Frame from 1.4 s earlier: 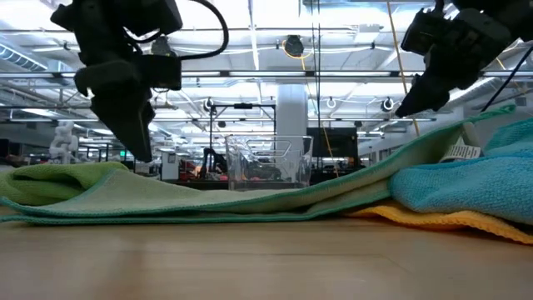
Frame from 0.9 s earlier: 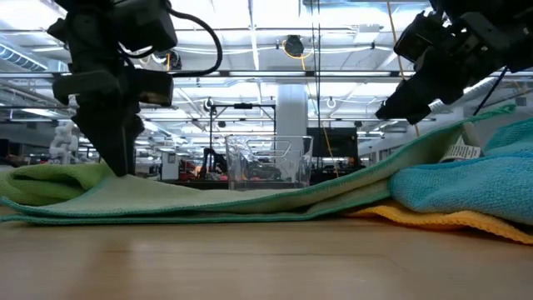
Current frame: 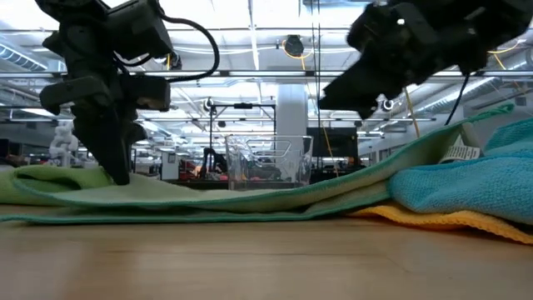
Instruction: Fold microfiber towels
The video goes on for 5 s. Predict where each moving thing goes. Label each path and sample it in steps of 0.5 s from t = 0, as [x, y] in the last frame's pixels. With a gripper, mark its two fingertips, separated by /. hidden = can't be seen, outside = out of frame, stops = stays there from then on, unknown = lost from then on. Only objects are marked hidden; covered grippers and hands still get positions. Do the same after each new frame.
pale green towel with teal trim: [254, 192] [241, 185] [228, 178] [218, 172] [215, 170] [218, 166] [231, 165] [234, 164] [233, 164] [214, 143] [183, 107]
robot's left gripper: [125, 184]/[124, 184] [133, 145]/[132, 145] [145, 114]/[145, 114] [156, 104]/[155, 103] [166, 96]/[166, 96] [154, 115]/[149, 107] [141, 148]/[142, 131] [111, 159]/[104, 136] [113, 176]/[114, 163] [106, 84]/[106, 83] outside
robot's right gripper: [318, 94]/[315, 105] [216, 93]/[217, 104] [175, 110]/[176, 125] [171, 92]/[170, 109] [174, 98]/[172, 108] [184, 107]/[184, 107] [191, 112]/[191, 112] [190, 111]/[190, 111] [189, 109]/[189, 109] [189, 36]/[189, 36] outside

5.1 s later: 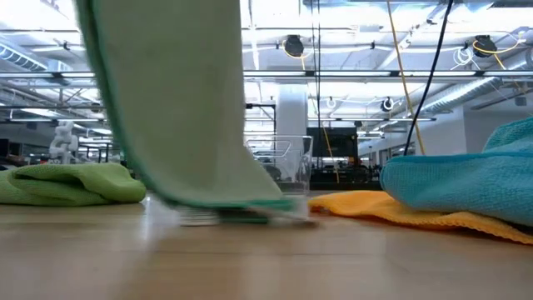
pale green towel with teal trim: [177, 100] [168, 122] [160, 144] [160, 150] [161, 153] [163, 156] [158, 162] [152, 169] [147, 175] [136, 185] [128, 192]
robot's left gripper: outside outside [118, 71]/[117, 71] [133, 65]/[133, 65] [144, 78]/[144, 78] [135, 85]/[135, 85] [117, 118]/[117, 118] [121, 130]/[119, 130] [94, 162]/[93, 162] [91, 151]/[87, 151] [124, 123]/[94, 116]
robot's right gripper: outside outside [205, 52]/[205, 52] [219, 73]/[219, 73] [226, 77]/[226, 77] [225, 82]/[225, 83] [221, 100]/[221, 101] [237, 120]/[233, 126] [253, 124]/[244, 133] [253, 119]/[246, 126] [237, 115]/[234, 121]

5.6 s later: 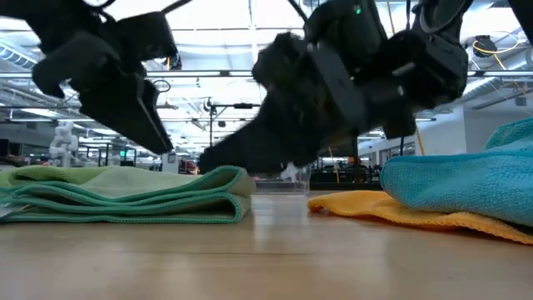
pale green towel with teal trim: [125, 196] [130, 197] [130, 197] [130, 197] [128, 197] [134, 200] [154, 191] [179, 179] [199, 169] [201, 165] [203, 161]
lime green towel: [67, 184] [67, 184] [67, 184] [67, 184] [67, 184] [67, 183] [73, 181] [80, 179] [87, 177] [92, 179] [95, 180]
robot's left gripper: [169, 153]/[162, 155] [186, 129]/[181, 129] [167, 176]/[164, 173] [147, 190]/[139, 182] [144, 200]/[143, 200] [140, 189]/[139, 189] [147, 178]/[146, 179] [168, 155]/[167, 156] [171, 124]/[170, 125] [166, 122]/[164, 124] [112, 165]/[102, 178]
robot's right gripper: [202, 165]/[202, 170] [223, 159]/[221, 163] [250, 156]/[252, 158] [246, 154]/[248, 157] [251, 160]/[259, 169] [242, 156]/[253, 172] [238, 172]/[243, 188] [237, 160]/[238, 161] [251, 139]/[251, 139] [251, 120]/[252, 119] [252, 120]/[252, 119]

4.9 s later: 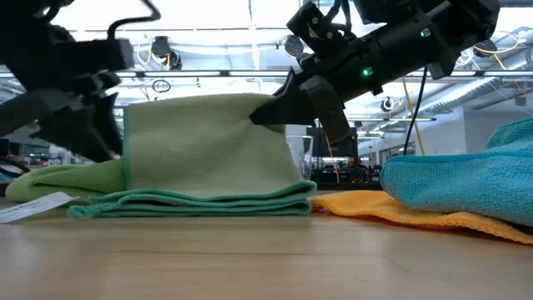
pale green towel with teal trim: [203, 161] [205, 163] [206, 164] [206, 164] [207, 164] [206, 166] [205, 169] [201, 175] [195, 184] [193, 187] [192, 192]
robot's left gripper: [120, 155]/[109, 167] [105, 183]/[106, 191] [133, 153]/[136, 159] [160, 104]/[155, 92] [168, 126]/[167, 127] [166, 133]/[166, 133] [160, 155]/[159, 156] [148, 160]/[147, 161] [136, 171]/[124, 175] [175, 110]/[169, 106] [165, 212]/[162, 217]
robot's right gripper: [252, 120]/[252, 119] [252, 120]/[252, 120] [255, 129]/[255, 128] [255, 128]/[255, 127] [255, 128]/[255, 127] [260, 136]/[260, 136] [260, 143]/[261, 142] [260, 144]/[259, 143] [277, 151]/[270, 155] [245, 88]/[240, 101] [233, 194]/[233, 195]

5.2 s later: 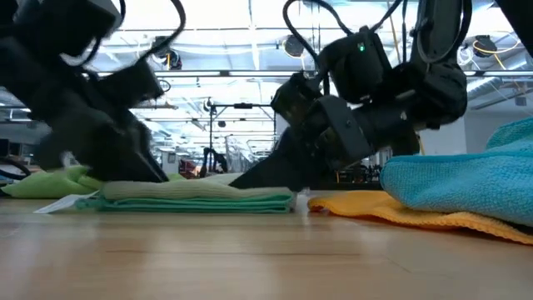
pale green towel with teal trim: [192, 195] [192, 193] [192, 190] [200, 178] [210, 162] [220, 145] [229, 124] [238, 103] [260, 90] [273, 93] [283, 100]
robot's left gripper: [166, 191]/[161, 195] [186, 147]/[181, 136] [179, 198]/[173, 185] [173, 214]/[168, 212] [189, 158]/[188, 158] [199, 124]/[198, 125] [209, 97]/[208, 98] [215, 86]/[215, 87] [232, 64]/[235, 65] [213, 61]/[220, 61] [243, 99]/[246, 99]
robot's right gripper: [233, 187]/[233, 188] [267, 127]/[261, 132] [313, 144]/[303, 146] [305, 146]/[300, 147] [271, 102]/[272, 119] [246, 84]/[252, 104] [247, 80]/[248, 103] [246, 82]/[245, 86] [271, 70]/[271, 71] [285, 81]/[285, 82] [293, 84]/[293, 85]

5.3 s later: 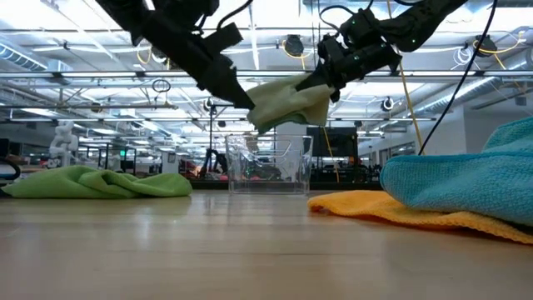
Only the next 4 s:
pale green towel with teal trim: [289, 103] [284, 111] [282, 103] [272, 88] [267, 74] [268, 62] [271, 50] stops
robot's left gripper: [249, 102]/[254, 105] [254, 79]/[260, 79] [254, 71]/[262, 71] [263, 58]/[272, 52] [251, 63]/[272, 53] [250, 58]/[274, 46] [264, 48]/[284, 30] [276, 40]/[281, 34] [274, 46]/[278, 42]
robot's right gripper: [296, 90]/[296, 91] [292, 100]/[292, 100] [290, 89]/[290, 90] [284, 78]/[284, 79] [273, 59]/[273, 60] [267, 42]/[267, 43] [263, 25]/[263, 25] [265, 15]/[263, 18] [277, 21]/[272, 33]

